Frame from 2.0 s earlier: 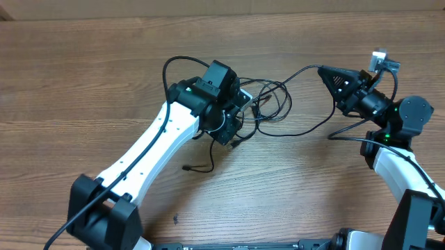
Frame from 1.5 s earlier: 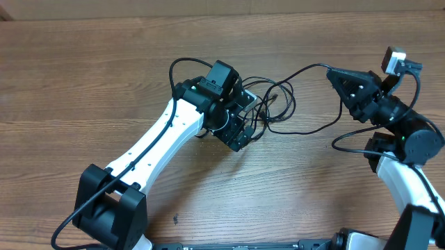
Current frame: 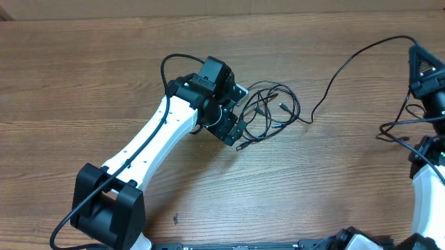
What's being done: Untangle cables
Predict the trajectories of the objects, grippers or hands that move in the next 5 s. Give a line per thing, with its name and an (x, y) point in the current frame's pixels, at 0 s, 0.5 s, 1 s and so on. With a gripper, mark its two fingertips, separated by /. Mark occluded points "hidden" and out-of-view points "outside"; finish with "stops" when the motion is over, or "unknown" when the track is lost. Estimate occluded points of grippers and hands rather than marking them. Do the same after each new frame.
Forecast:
black cable (long, wavy): (362, 85) (369, 78) (367, 78) (352, 89) (351, 98) (379, 105) (393, 116) (395, 125) (396, 130) stops
robot's left gripper: (215, 118)/(241, 136) (216, 115)/(242, 134) (219, 112)/(244, 130) (221, 110)/(247, 128) (222, 110)/(248, 128) (222, 110)/(248, 128) (222, 110)/(248, 128) (222, 110)/(247, 128) (222, 109)/(248, 127) (215, 120)/(242, 137) (213, 120)/(240, 137)
robot's right gripper: (415, 48)/(415, 48) (424, 48)/(424, 48) (411, 44)/(411, 44) (361, 46)/(361, 46) (392, 59)/(392, 59) outside outside outside (442, 64)/outside (328, 85)/(349, 94) (315, 93)/(338, 105)

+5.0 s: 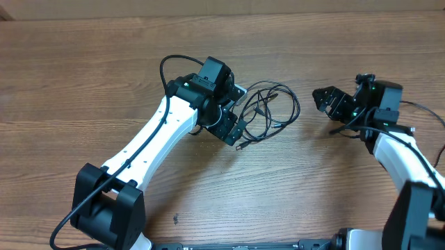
black cable (long, wavy): (396, 130) (396, 130) (396, 130) (396, 130) (396, 130) (396, 130) (396, 134) (399, 146) (414, 169) (430, 156) (439, 145)
robot's right gripper: (315, 93)/(338, 105) (321, 97)/(345, 111) (320, 105)/(345, 119) (314, 107)/(336, 122) (316, 90)/(334, 106) (321, 95)/(340, 114) (323, 105)/(343, 126) (343, 127)/(364, 152) (395, 139)/(407, 169) (410, 147)/(422, 178) outside

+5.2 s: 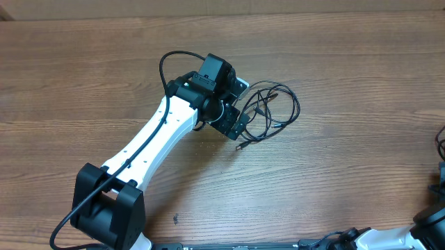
thin black cable: (268, 114) (268, 114) (268, 114) (268, 114) (268, 114) (268, 114) (268, 114) (266, 113) (283, 85) (282, 79) (280, 76)
coiled black cable with silver plug: (271, 113) (271, 113) (271, 113) (271, 113) (271, 113) (271, 113) (272, 113) (273, 112) (259, 103) (255, 100) (252, 103)
robot's left gripper: (218, 112)/(244, 129) (218, 112)/(245, 129) (217, 112)/(244, 128) (159, 100)/(191, 102) (149, 99)/(181, 100) stops
robot's right gripper: outside (419, 152)/(429, 183) (350, 120)/(370, 143) (295, 114)/(321, 130) (245, 113)/(273, 120) (244, 110)/(272, 117) (255, 116)/(255, 116) (255, 85)/(255, 85) (279, 44)/(279, 44) (279, 40)/(279, 40) (284, 33)/(284, 33)

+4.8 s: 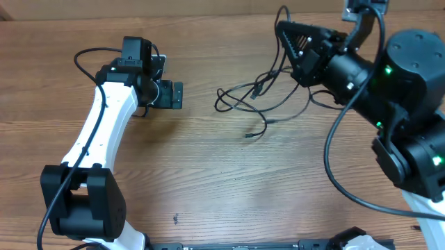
thin black cable: (281, 75) (279, 78) (277, 82) (281, 83) (294, 81) (330, 79) (338, 72) (345, 61) (371, 70) (397, 79) (407, 104)
coiled black cable with silver plug: (253, 99) (250, 108) (248, 118) (241, 123) (232, 124) stops
robot's left gripper: (149, 99)/(181, 100) (150, 88)/(182, 89) (201, 97)/(218, 106) (226, 126)/(232, 150) (200, 105)/(225, 122) stops
robot's right gripper: (282, 30)/(282, 30) (282, 33)/(282, 33) (290, 33)/(290, 33) (302, 27)/(302, 27) (302, 23)/(302, 23) (360, 6)/(360, 6) (374, 14)/(374, 14) (404, 17)/(404, 17) outside outside outside

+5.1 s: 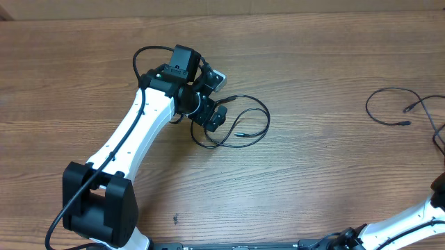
coiled black cable with silver plug: (232, 124) (232, 124) (232, 124) (232, 124) (232, 124) (232, 124) (232, 124) (232, 124) (235, 123) (235, 128) (257, 107)
robot's right gripper: outside outside (341, 46)/(367, 63) (265, 96)/(298, 99) (259, 128)/(290, 130) (251, 118)/(281, 121) (249, 116)/(278, 118) (256, 124)/(285, 127) (270, 123)/(279, 124) (262, 129)/(262, 129) (284, 98)/(284, 98)

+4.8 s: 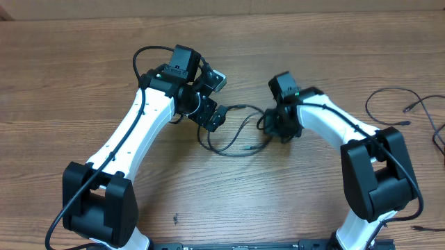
coiled black cable with silver plug: (235, 131) (289, 71) (370, 57) (400, 61) (419, 67) stops
robot's right gripper: (274, 131)/(274, 131) (324, 71)/(324, 71) (407, 52)/(407, 52) outside (439, 76)/outside outside (344, 60)/(376, 79) (270, 88)/(305, 92) stops

